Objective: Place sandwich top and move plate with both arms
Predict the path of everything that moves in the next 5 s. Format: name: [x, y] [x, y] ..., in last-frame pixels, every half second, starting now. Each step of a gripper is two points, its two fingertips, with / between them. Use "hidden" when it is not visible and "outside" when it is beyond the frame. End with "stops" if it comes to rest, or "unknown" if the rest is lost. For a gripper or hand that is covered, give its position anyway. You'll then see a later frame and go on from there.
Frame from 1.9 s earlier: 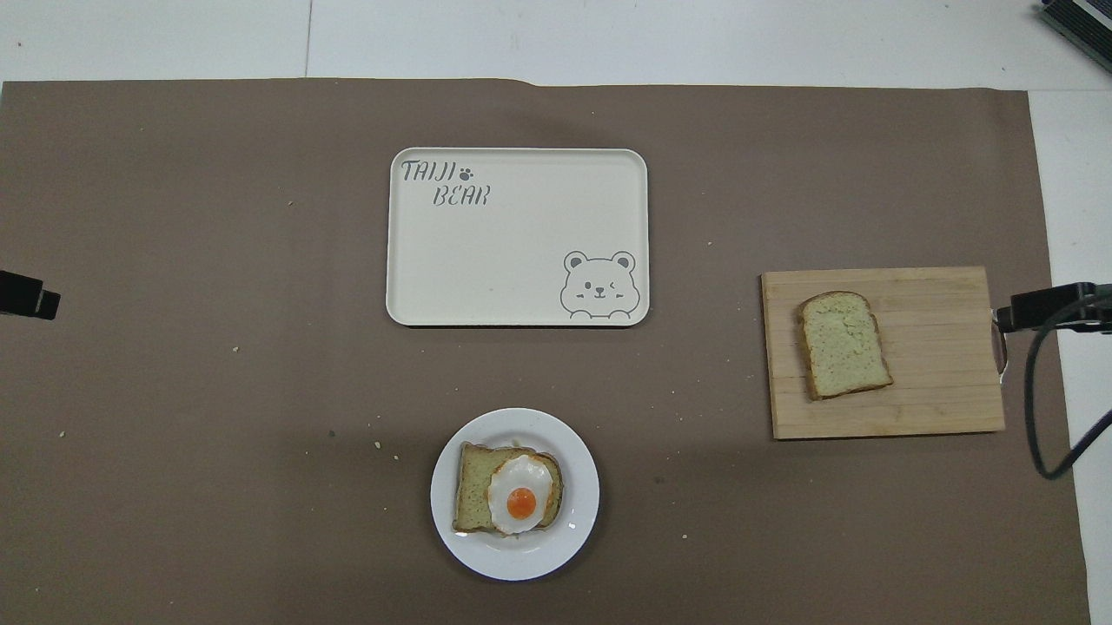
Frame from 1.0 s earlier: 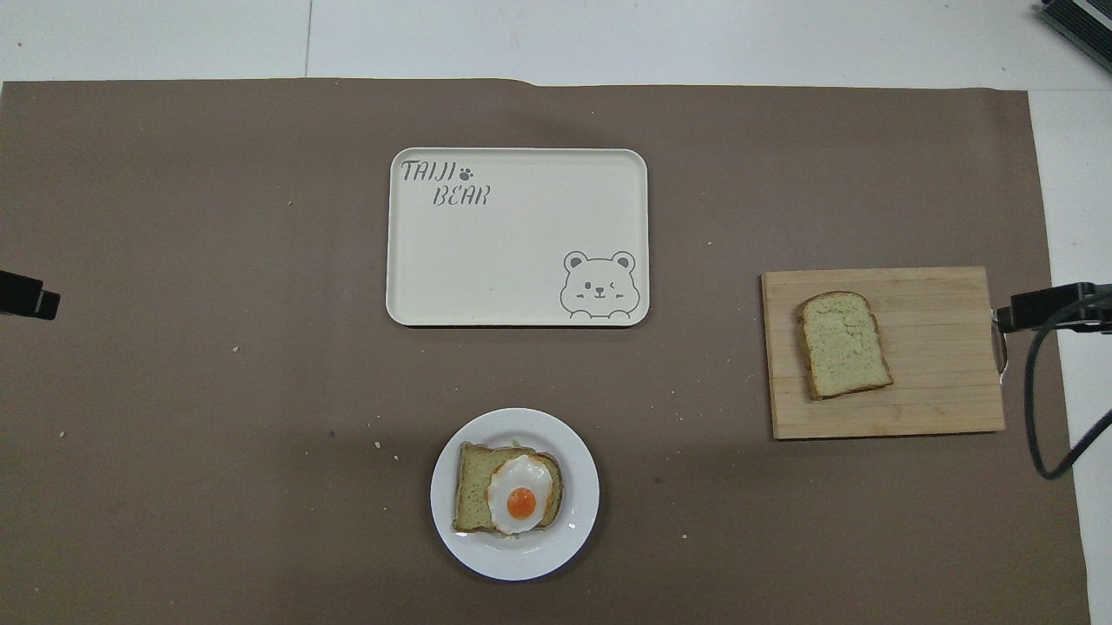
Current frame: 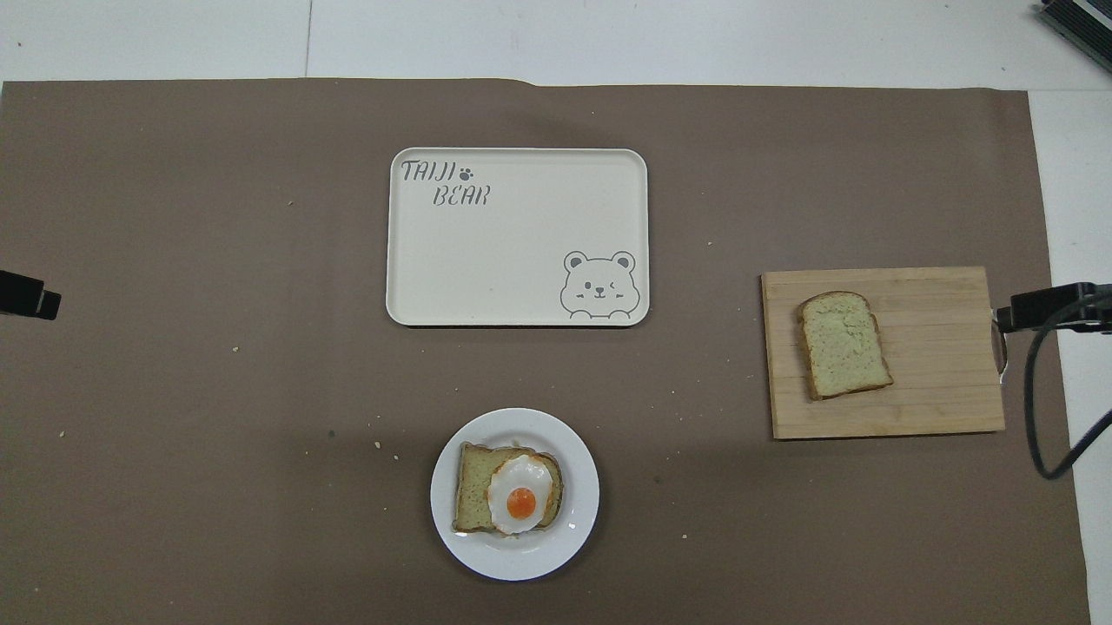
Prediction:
right gripper: [997, 319]/[1013, 312] [997, 319]/[1013, 312] [999, 315]/[1013, 308] [991, 298]/[1004, 291] [965, 270]/[976, 261] [947, 246]/[957, 239] [935, 236]/[944, 229] [882, 236]/[891, 229] [854, 274]/[859, 267] [864, 315]/[869, 308] [859, 341]/[864, 334]

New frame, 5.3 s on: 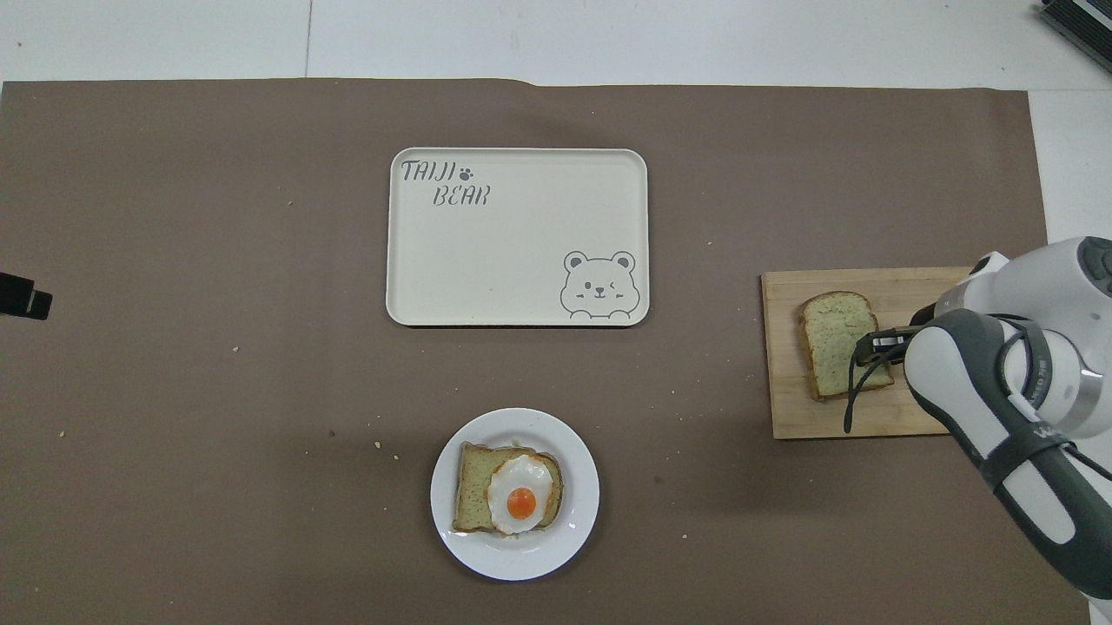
plain bread slice: [844, 344] [844, 338] [841, 327] [817, 342] [721, 379] [609, 422] [535, 462] [525, 482] stops
right gripper: [857, 354]/[862, 347] [871, 343]/[874, 336] [872, 331]/[876, 321] [850, 344]/[856, 332] [753, 379]/[758, 367] [639, 419]/[642, 408] [548, 456]/[552, 446] [531, 477]/[533, 469] [530, 472]/[532, 465] [539, 437]/[541, 428] [619, 365]/[619, 356]

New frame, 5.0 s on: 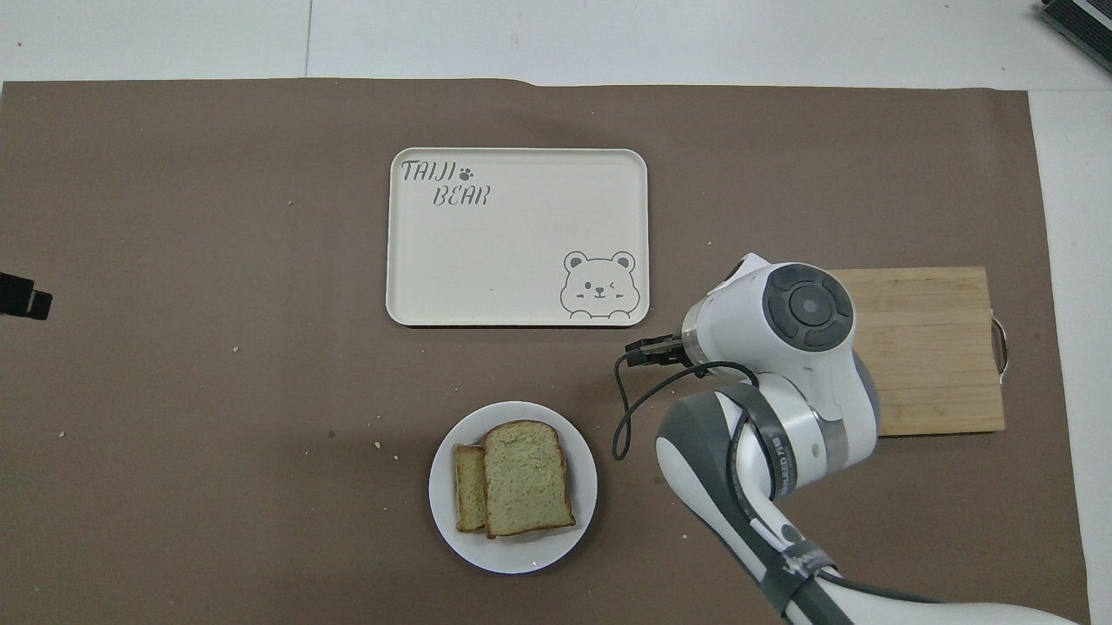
left gripper: [49, 302]/[45, 312] [49, 303]/[45, 314] [49, 339]/[46, 349] [37, 348]/[33, 358] [123, 391]/[117, 402] [261, 386]/[254, 395] [302, 377]/[297, 386] [370, 417]/[356, 428] [416, 444]/[395, 456] [426, 450]/[404, 462] [437, 458]/[414, 470]
right gripper: [627, 358]/[627, 349] [662, 331]/[662, 322] [810, 255]/[814, 241] [942, 257]/[951, 243] [992, 273]/[1006, 260] [991, 285]/[1004, 272] [987, 288]/[999, 276] [987, 298]/[999, 287] [987, 307]/[999, 296] stops

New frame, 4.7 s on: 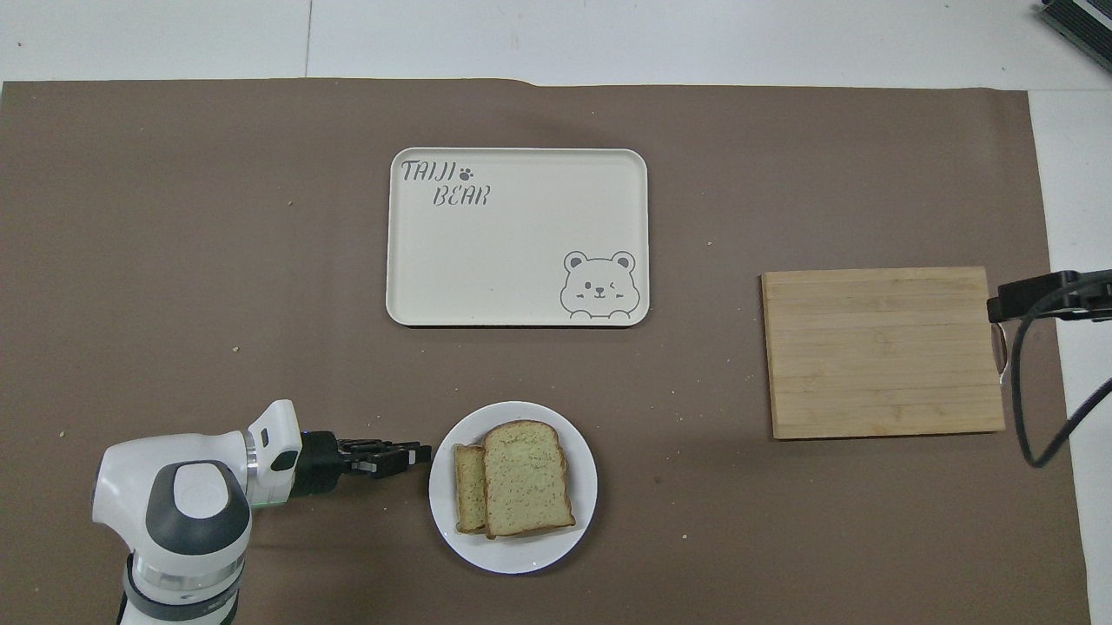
plain bread slice: [526, 479] [526, 479] [526, 479] [531, 478] [514, 436] [509, 354] [503, 291] [518, 224] stops
round white plate: [513, 486] [513, 486] [513, 486] [516, 488] [499, 447] [494, 368] [489, 306] [504, 238] stops
egg-topped bread slice: [506, 484] [506, 484] [506, 484] [509, 486] [492, 447] [487, 368] [482, 304] [499, 238] stops
left gripper: [429, 453]/[408, 465] [439, 460]/[416, 472] [443, 465]/[420, 477] [446, 469]/[430, 477] [426, 436]/[414, 441] [419, 362]/[409, 366] [416, 301]/[405, 305] [437, 238]/[426, 241] [435, 236]/[423, 239] [363, 227]/[355, 231] [203, 262]/[195, 270]

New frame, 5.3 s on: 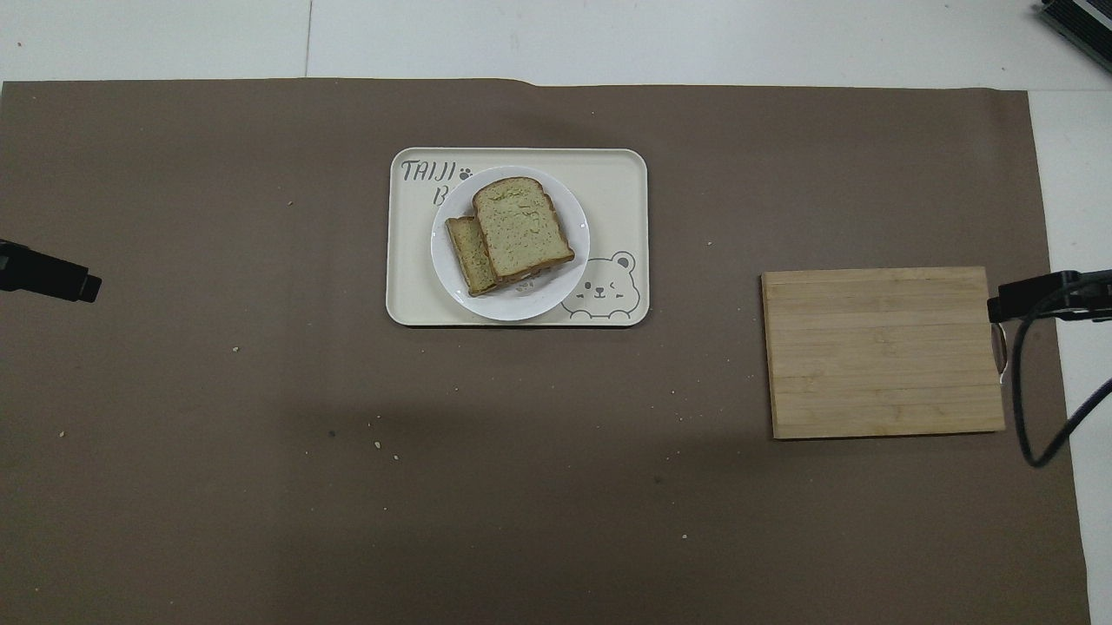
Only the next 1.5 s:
left gripper: [99, 285]/[92, 295] [43, 309]/[38, 319] [37, 317]/[31, 328] [40, 324]/[35, 334]

